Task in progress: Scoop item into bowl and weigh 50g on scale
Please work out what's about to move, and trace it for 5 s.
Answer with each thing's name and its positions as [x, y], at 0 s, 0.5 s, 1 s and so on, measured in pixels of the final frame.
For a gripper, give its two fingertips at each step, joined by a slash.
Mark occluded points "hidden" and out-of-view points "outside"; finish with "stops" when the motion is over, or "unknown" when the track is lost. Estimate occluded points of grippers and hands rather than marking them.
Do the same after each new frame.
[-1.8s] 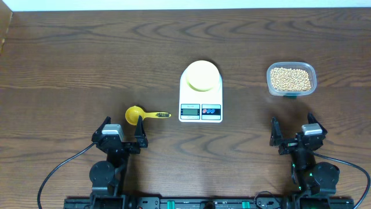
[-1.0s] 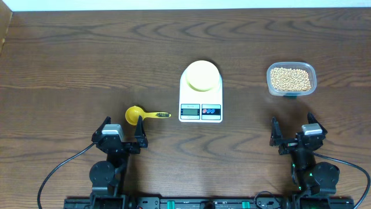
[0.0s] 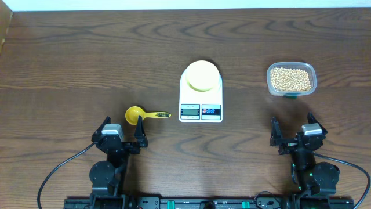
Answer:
yellow measuring scoop: [145, 115] [145, 115] [145, 115] [145, 115] [145, 115] [145, 115] [145, 115] [145, 115] [145, 114] [143, 122] [148, 134]
robot's left gripper: [111, 118]/[140, 118] [110, 118]/[139, 118] [108, 118]/[138, 117] [104, 117]/[135, 115] [110, 97]/[142, 97] [123, 99]/[152, 97] [115, 128]/[129, 112] [129, 130]/[135, 117] [133, 121]/[133, 120] [124, 126]/[124, 125] [133, 140]/[134, 139]

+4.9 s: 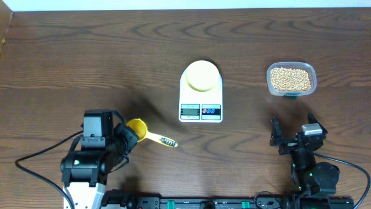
yellow measuring scoop: [148, 134] [149, 135] [150, 136] [152, 135] [156, 133] [166, 133] [178, 134] [183, 134] [185, 136] [186, 139] [195, 143]
robot's left gripper: [132, 137]/[133, 136] [134, 141]/[135, 141] [134, 139]/[135, 138] [136, 140]/[137, 139] [142, 139]/[142, 138] [145, 133]/[145, 132] [164, 134]/[165, 133] [170, 133]/[170, 133] [171, 134]/[172, 134] [166, 140]/[171, 136] [162, 142]/[173, 133]
robot's right gripper: [274, 118]/[307, 114] [274, 118]/[307, 114] [253, 131]/[273, 120] [249, 137]/[257, 131] [241, 131]/[248, 131] [197, 141]/[204, 140] [184, 134]/[191, 135] [184, 138]/[187, 138] [186, 139]/[187, 139] [188, 143]/[188, 143] [190, 148]/[190, 148]

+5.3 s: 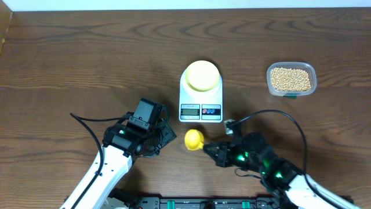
yellow measuring scoop: [202, 145] [217, 147] [247, 145] [273, 128] [278, 126] [281, 125] stops
robot's left gripper: [161, 142]/[173, 132] [159, 141]/[172, 131] [159, 141]/[172, 131] [170, 127]/[171, 127] [203, 113]/[204, 113] [207, 114]/[208, 114] [203, 108]/[204, 108] stops
robot's right gripper: [203, 147]/[203, 147] [222, 152]/[222, 152] [249, 151]/[249, 151] [274, 135]/[274, 135] [278, 133]/[278, 133] [281, 132]/[281, 132] stops

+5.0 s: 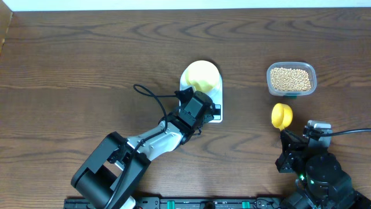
yellow measuring scoop: [282, 124] [282, 124] [281, 125] [277, 128] [273, 131] [272, 132] [272, 132] [273, 134] [272, 134] [271, 134] [276, 120]
robot's left gripper: [205, 110]/[205, 109] [204, 110]/[205, 109] [182, 113]/[184, 112] [135, 130]/[163, 124] [132, 113]/[163, 130] [156, 104]/[179, 128] [151, 109]/[170, 133] [152, 115]/[170, 142] [146, 103]/[165, 128] stops
robot's right gripper: [283, 132]/[283, 132] [283, 132]/[283, 132] [282, 134]/[282, 134] [280, 135]/[280, 135] [274, 138]/[274, 138] [274, 139]/[274, 139] [274, 139]/[274, 139] [274, 140]/[274, 140] [274, 140]/[274, 140] [272, 140]/[272, 140] [281, 129]/[281, 129]

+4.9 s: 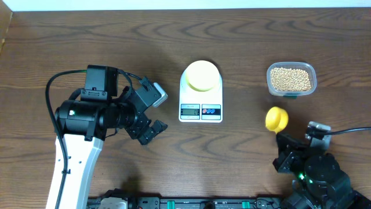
yellow measuring scoop: [278, 128] [272, 91] [305, 86] hidden hidden hidden hidden [297, 81] [300, 81] [305, 81] [309, 80]
robot's right gripper: [279, 134]/[279, 134] [269, 98]/[269, 98] [307, 91]/[307, 91] [307, 85]/[307, 85] [303, 77]/[303, 77] [293, 83]/[293, 83] [288, 86]/[288, 86] [291, 84]/[291, 84] [298, 88]/[298, 88] [306, 89]/[306, 89] [313, 86]/[313, 86]

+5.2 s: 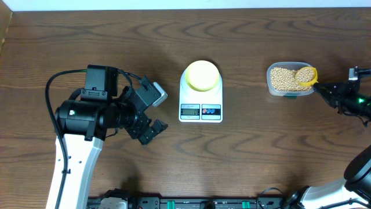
yellow measuring scoop: [311, 80] [299, 75] [279, 71] [247, 68] [219, 69] [211, 71] [212, 69] [211, 69] [211, 69] [213, 67] [215, 67]
robot's right gripper: [316, 85]/[316, 85] [311, 81]/[311, 81] [282, 78]/[282, 78] [253, 71]/[253, 71] [222, 74]/[222, 74] [215, 77]/[215, 77] [216, 74]/[216, 74] [218, 73]/[218, 73] [217, 73]/[217, 73] [218, 74]/[218, 74] [221, 71]/[221, 71]

